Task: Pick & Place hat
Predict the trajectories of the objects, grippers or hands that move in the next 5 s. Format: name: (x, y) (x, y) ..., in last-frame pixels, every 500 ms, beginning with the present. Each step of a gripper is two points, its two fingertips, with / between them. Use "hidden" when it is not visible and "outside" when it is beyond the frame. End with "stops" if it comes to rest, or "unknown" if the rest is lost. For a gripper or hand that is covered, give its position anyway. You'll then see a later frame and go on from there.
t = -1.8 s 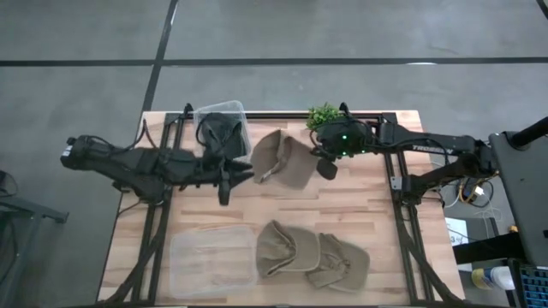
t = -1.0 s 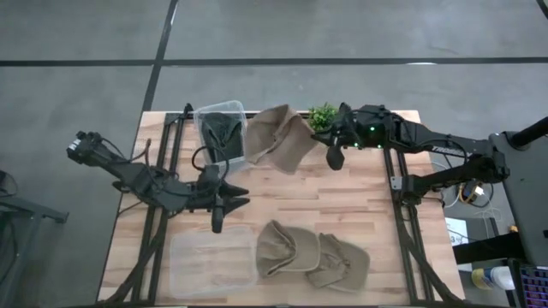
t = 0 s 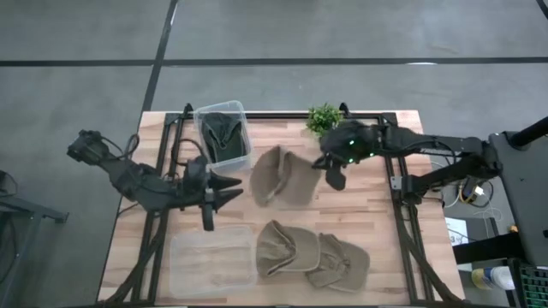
tan baseball cap: (284, 177) (272, 215) (249, 236) (223, 250) (211, 257) (215, 261) (219, 264) stops
robot's left gripper: (241, 181)/(243, 189) (245, 172)/(247, 179) (241, 165)/(243, 172) (240, 164)/(242, 172) (239, 164)/(241, 172) (239, 165)/(241, 172) (239, 165)/(241, 173) (239, 166)/(241, 174) (241, 171)/(244, 179) stops
robot's right gripper: (312, 167)/(312, 167) (298, 192)/(298, 191) (276, 208)/(276, 207) (249, 221)/(249, 221) (235, 230)/(235, 229) (235, 234)/(234, 229) (257, 244)/(251, 231) (307, 254)/(301, 243) (312, 244)/(310, 233) (305, 239)/(303, 228) (303, 236)/(303, 226)

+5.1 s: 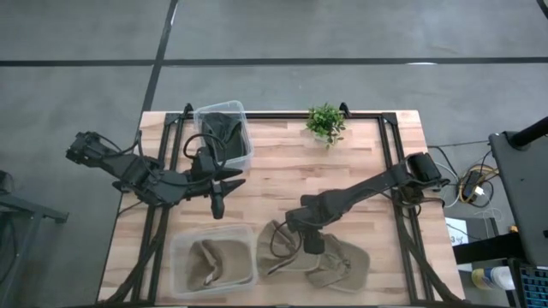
tan baseball cap: (288, 249) (291, 252) (295, 249) (301, 242) (290, 212) (272, 214) (248, 242) (232, 254) (223, 254) (213, 254) (216, 256)
robot's left gripper: (242, 172)/(245, 180) (242, 171)/(245, 179) (242, 171)/(245, 178) (242, 171)/(245, 178) (242, 171)/(245, 178) (240, 166)/(244, 173) (238, 160)/(242, 167) stops
robot's right gripper: (304, 236)/(303, 226) (303, 231)/(303, 231) (307, 224)/(307, 224) (315, 216)/(315, 216) (313, 192)/(313, 192) (302, 184)/(302, 184) (281, 212)/(281, 212) (254, 226)/(254, 226) (247, 225)/(247, 225) (244, 228)/(244, 227) (243, 234)/(242, 227)

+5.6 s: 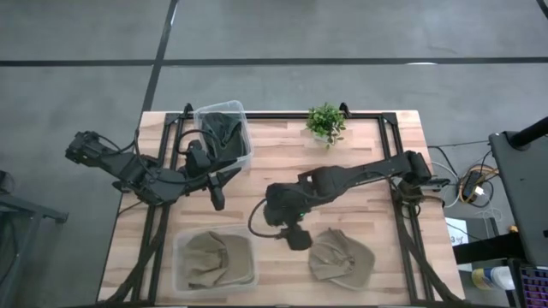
tan baseball cap: (342, 259) (342, 259) (342, 259) (342, 259) (342, 259) (341, 260) (341, 262) (341, 264) (334, 258) (321, 253) (298, 258)
robot's left gripper: (237, 161)/(241, 168) (237, 164)/(241, 171) (238, 168)/(242, 175) (241, 172)/(244, 179) (247, 191)/(251, 199) (245, 202)/(248, 209) (246, 206)/(248, 213) (246, 205)/(248, 213) (245, 201)/(248, 208) (247, 201)/(250, 208) (242, 188)/(245, 195)
robot's right gripper: (276, 239)/(272, 228) (313, 245)/(311, 237) (334, 244)/(333, 238) (354, 236)/(356, 231) (357, 241)/(358, 237) (355, 247)/(356, 242) (356, 243)/(358, 239) (353, 250)/(353, 248) (347, 244)/(347, 244) (340, 236)/(340, 236) (331, 235)/(331, 235)

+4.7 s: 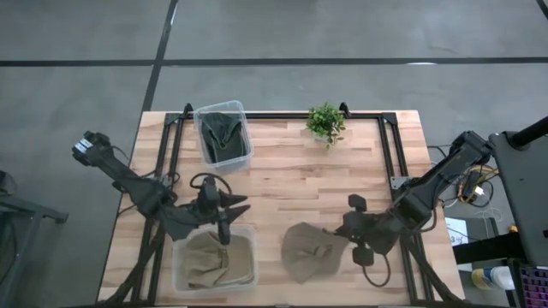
tan baseball cap: (314, 252) (288, 262) (261, 270) (235, 263) (215, 257) (216, 253) stops
robot's left gripper: (247, 199)/(249, 206) (238, 178)/(241, 185) (236, 174)/(238, 181) (236, 173)/(238, 181) (230, 173)/(232, 180) (231, 174)/(233, 182) (231, 176)/(234, 181) (232, 185)/(232, 185) (221, 198)/(221, 198) (202, 184)/(202, 184) (193, 178)/(193, 178)
robot's right gripper: (335, 234)/(335, 234) (321, 238)/(321, 238) (284, 246)/(284, 246) (243, 242)/(243, 242) (231, 226)/(231, 225) (236, 230)/(234, 216) (258, 237)/(258, 237) (267, 256)/(267, 256) (297, 263)/(297, 263) (329, 242)/(329, 242) (344, 225)/(344, 225)

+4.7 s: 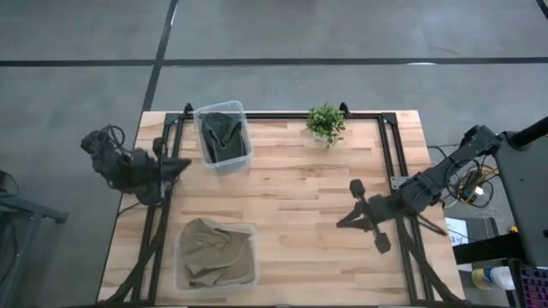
robot's left gripper: (196, 170)/(196, 170) (194, 184)/(194, 184) (195, 198)/(195, 198) (198, 201)/(198, 201) (201, 203)/(201, 203) (200, 212)/(200, 212) (205, 208)/(205, 208) stops
robot's right gripper: (337, 228)/(337, 228) (344, 225)/(344, 225) (354, 231)/(354, 231) (356, 221)/(356, 221) (364, 215)/(364, 215) (360, 216)/(360, 216) stops

